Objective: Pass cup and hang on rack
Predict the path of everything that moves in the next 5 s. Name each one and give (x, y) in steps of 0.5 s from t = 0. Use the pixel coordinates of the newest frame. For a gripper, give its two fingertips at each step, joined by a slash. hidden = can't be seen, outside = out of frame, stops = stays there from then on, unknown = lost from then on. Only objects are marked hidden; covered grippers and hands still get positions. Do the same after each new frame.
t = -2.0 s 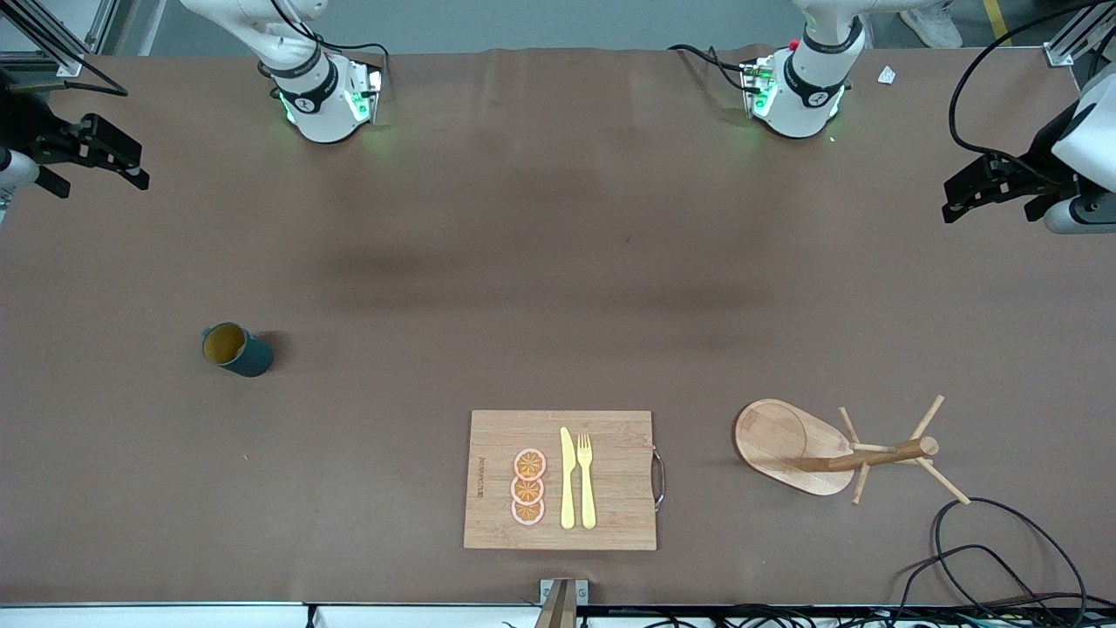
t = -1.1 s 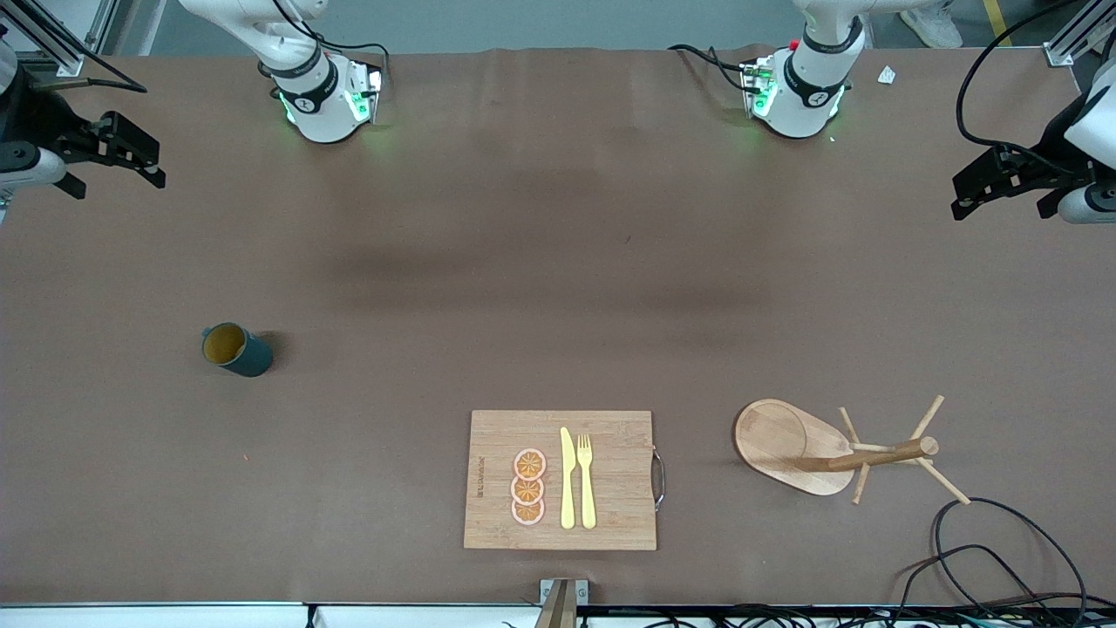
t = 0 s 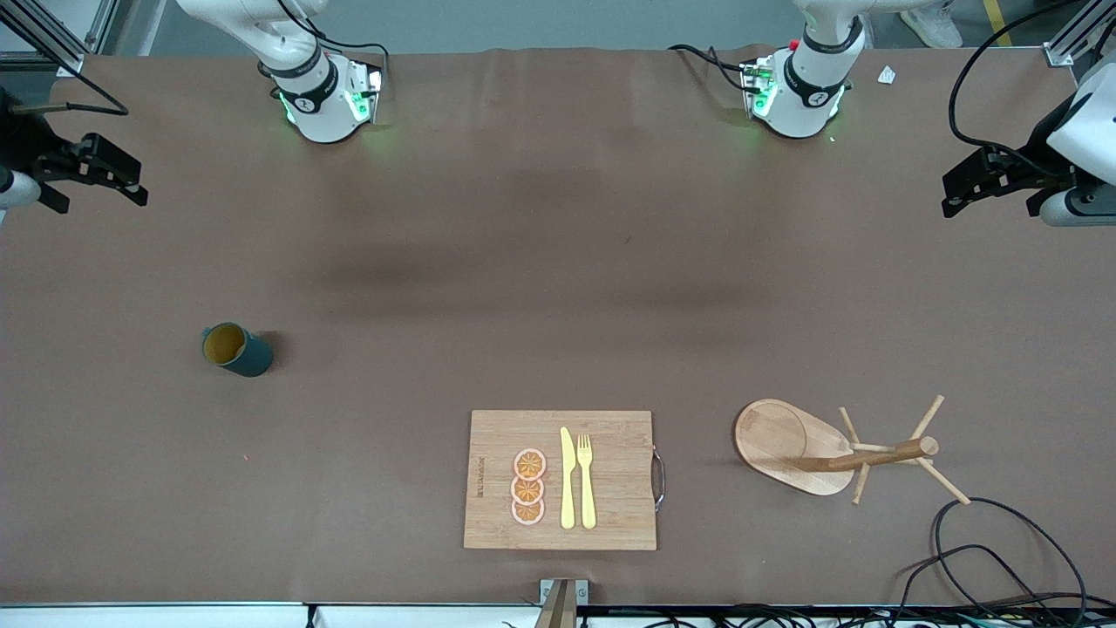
teal mug with yellow interior: (237, 349) (237, 349) (237, 349) (237, 349) (237, 349) (237, 349) (237, 349) (241, 348) (260, 338) (318, 325) (419, 308)
robot's left gripper: (947, 212)/(1025, 211) (945, 209)/(1023, 208) (946, 209)/(1024, 208) (944, 209)/(1022, 208) (945, 209)/(1023, 208) (945, 209)/(1023, 208) (941, 213)/(1018, 212) (940, 214)/(1017, 213) (938, 214)/(1015, 213) (933, 222)/(1009, 221) (931, 239)/(1005, 238)
robot's right gripper: (71, 206)/(144, 199) (114, 245)/(178, 242) (153, 283)/(212, 280) (194, 322)/(246, 323) (204, 338)/(253, 342) (224, 336)/(266, 340) (240, 338)/(262, 340) (251, 340)/(252, 340) (265, 334)/(267, 334) (325, 325)/(326, 325) (436, 299)/(437, 300)

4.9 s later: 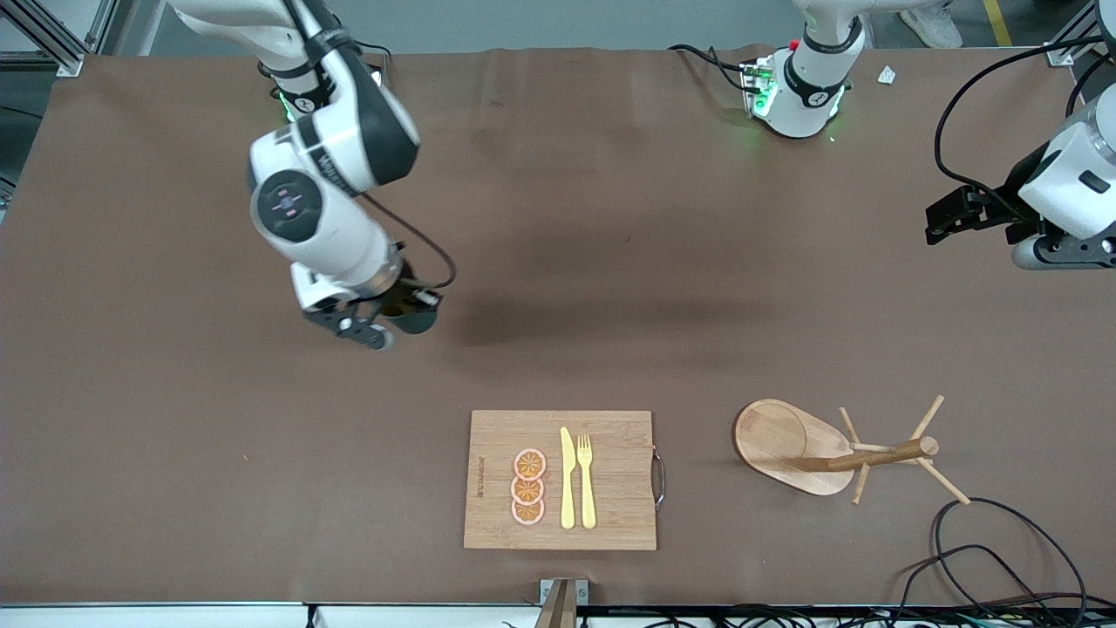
teal mug with yellow interior: (408, 309) (494, 303) (559, 300) (556, 309) (552, 318) stops
robot's left gripper: (931, 239)/(1005, 238) (927, 248)/(1000, 247) (921, 254)/(994, 254) (917, 259)/(990, 259) (877, 260)/(948, 258) (844, 264)/(918, 258) (745, 258)/(811, 241) (642, 253)/(693, 225) (578, 272)/(622, 240) (536, 289)/(572, 257) (518, 286)/(550, 257)
robot's right gripper: (420, 303)/(421, 304) (525, 281)/(527, 281) (574, 289)/(576, 289) (564, 315)/(565, 315) (554, 314)/(578, 316) (525, 316)/(573, 327) (375, 304)/(431, 322) (234, 252)/(301, 259) (125, 241)/(193, 239) (124, 240)/(191, 238) (127, 218)/(191, 218)

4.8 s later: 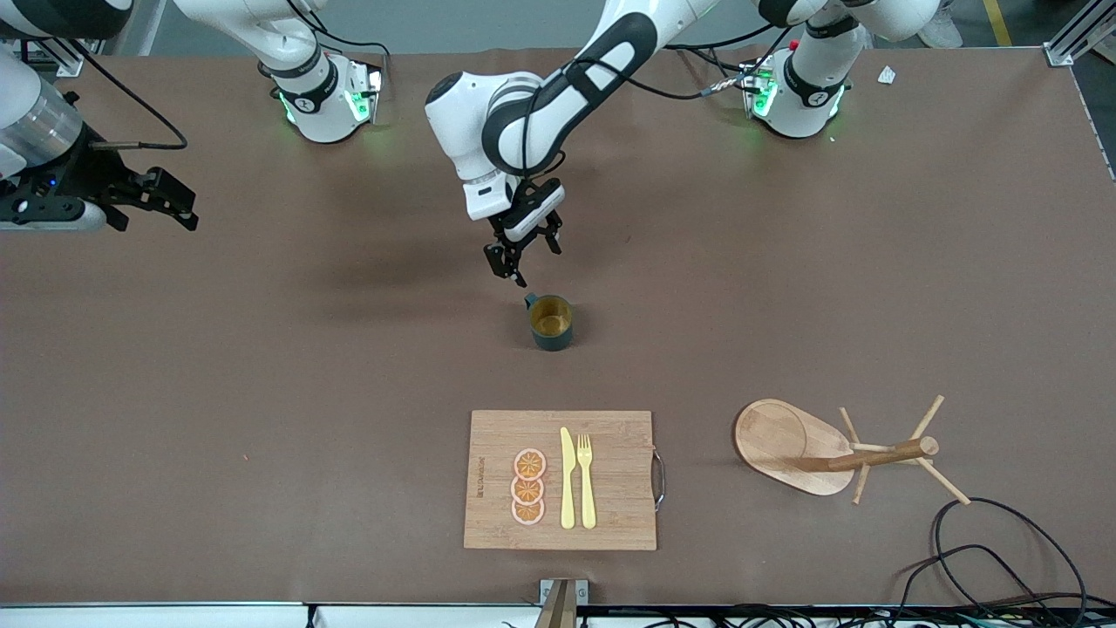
teal mug with yellow interior: (551, 321) (551, 321) (551, 321) (551, 321) (551, 321) (555, 326) (568, 338) (638, 366) (724, 400) (777, 410) (798, 413)
robot's left gripper: (525, 283)/(556, 252) (509, 297)/(543, 272) (514, 310)/(545, 288) (518, 311)/(541, 295) (524, 311)/(542, 298) (531, 309)/(539, 304) (539, 326)/(547, 319) (601, 348)/(609, 338) (702, 385)/(706, 373) (774, 394)/(775, 380) (810, 406)/(810, 392)
robot's right gripper: (128, 226)/(192, 225) (91, 212)/(158, 212) (32, 203)/(103, 203) (49, 208)/(122, 206) (52, 209)/(125, 205) stops

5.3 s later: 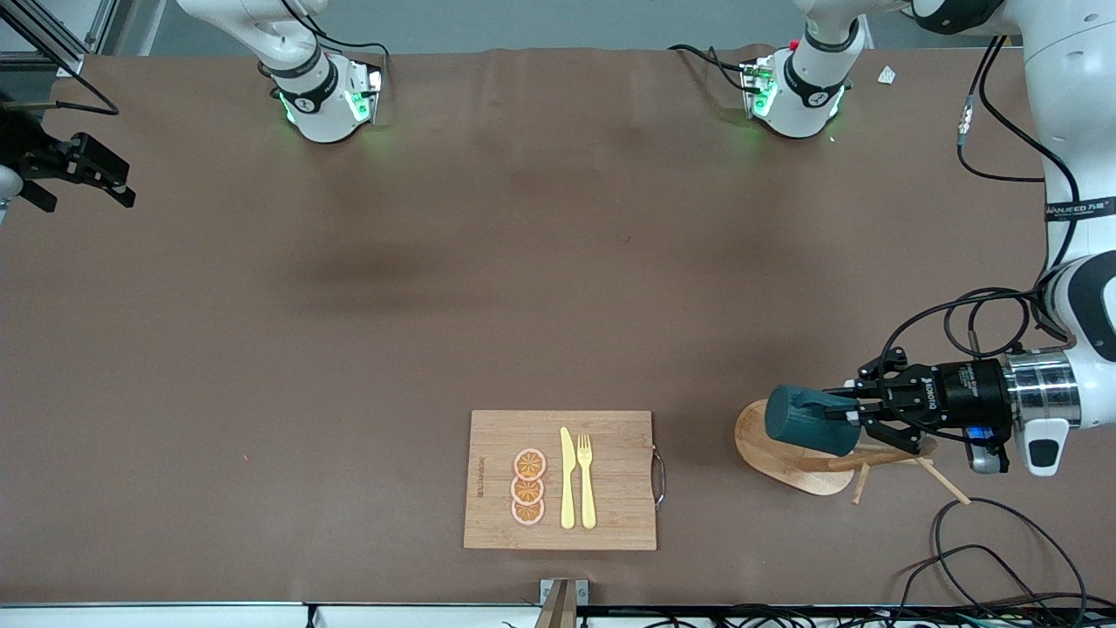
teal mug with yellow interior: (811, 419) (829, 417) (839, 419) (845, 424) (851, 425) (852, 428) (853, 431) (853, 436) stops
robot's left gripper: (824, 412)/(823, 398) (844, 408)/(843, 395) (856, 407)/(855, 395) (862, 410)/(860, 398) (873, 412)/(871, 401) (878, 416)/(875, 405) (872, 417)/(869, 406) (877, 419)/(874, 407) (879, 419)/(876, 408) (891, 437)/(880, 405) (875, 431)/(872, 387)

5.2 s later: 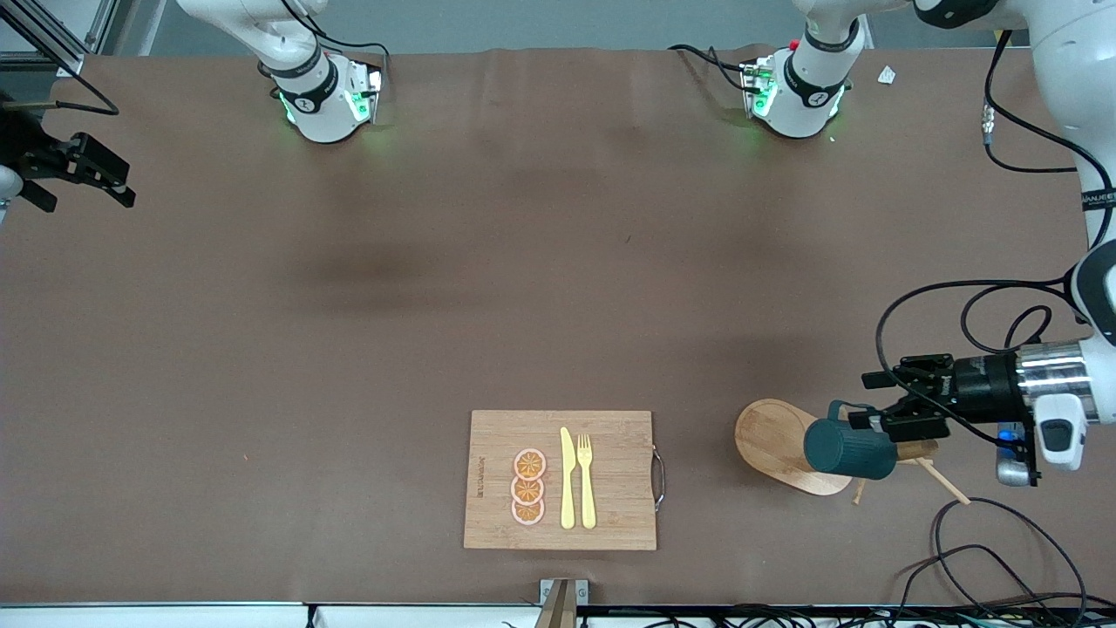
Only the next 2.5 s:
robot's left gripper: (851, 420)/(863, 383) (877, 374)/(937, 363) (927, 258)/(1001, 250) (935, 204)/(1011, 199) (937, 200)/(1014, 198) (936, 187)/(1013, 184)

